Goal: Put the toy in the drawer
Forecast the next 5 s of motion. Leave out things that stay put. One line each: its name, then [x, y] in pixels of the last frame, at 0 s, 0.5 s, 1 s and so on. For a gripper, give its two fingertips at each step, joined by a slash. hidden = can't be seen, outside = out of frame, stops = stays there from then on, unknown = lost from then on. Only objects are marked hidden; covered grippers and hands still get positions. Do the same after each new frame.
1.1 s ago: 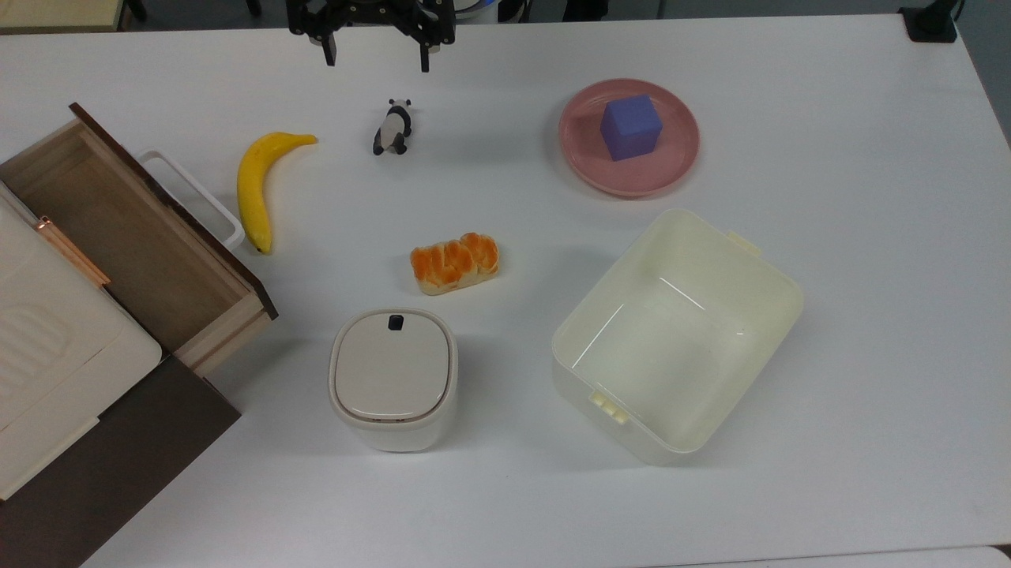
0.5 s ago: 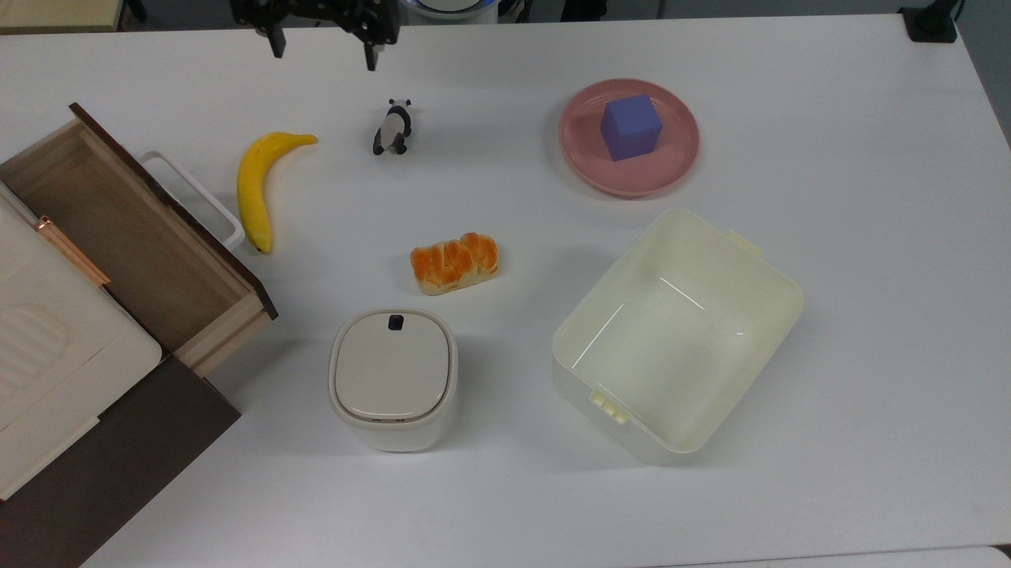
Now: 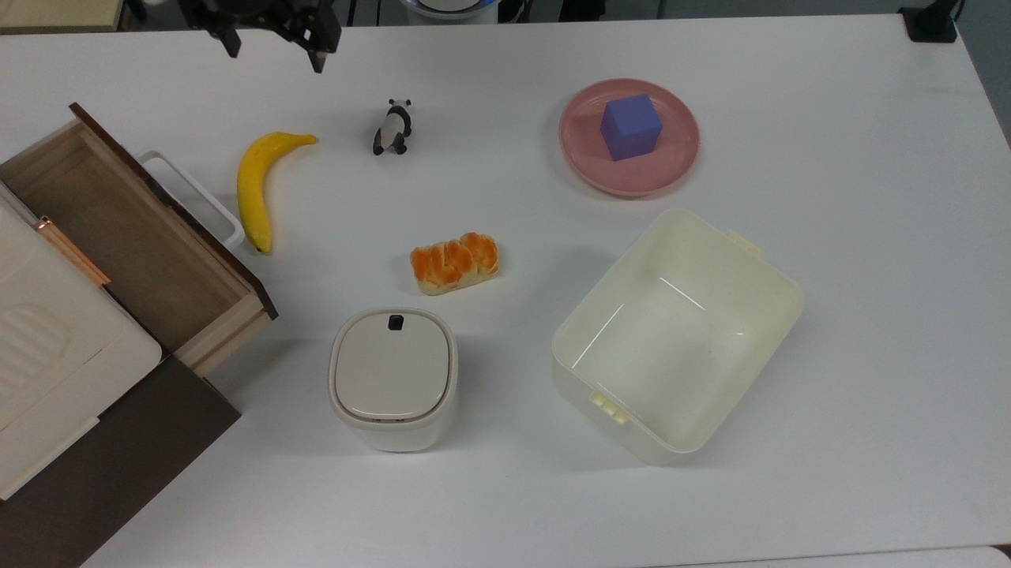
black and white panda toy: [393, 128] [393, 128] [393, 128] [393, 128] [385, 125] [348, 120] [256, 132] [147, 174] [139, 258] [125, 259] [131, 266]
gripper: [240, 52]/[318, 66] [295, 74]/[360, 85] [346, 102]/[405, 110] [379, 128]/[411, 131] [378, 128]/[402, 131] [343, 117]/[371, 119] [239, 123]/[271, 129] [116, 158]/[149, 167] [88, 184]/[146, 201] [105, 186]/[192, 207] [276, 188]/[362, 196]

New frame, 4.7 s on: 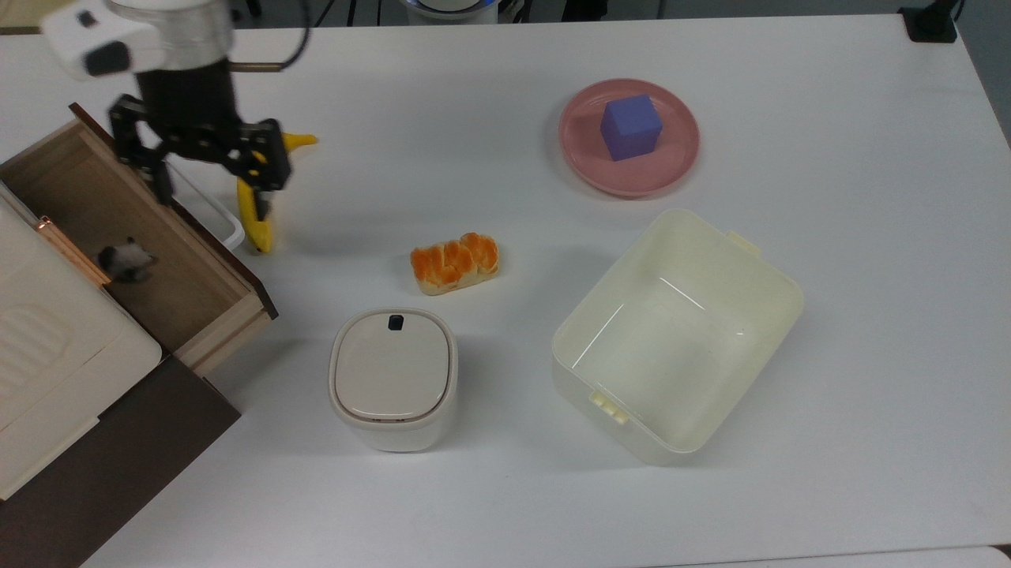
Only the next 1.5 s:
gripper: [173, 200]/[261, 216] [310, 165]/[395, 172] [336, 77]/[424, 86] [340, 76]/[428, 85]

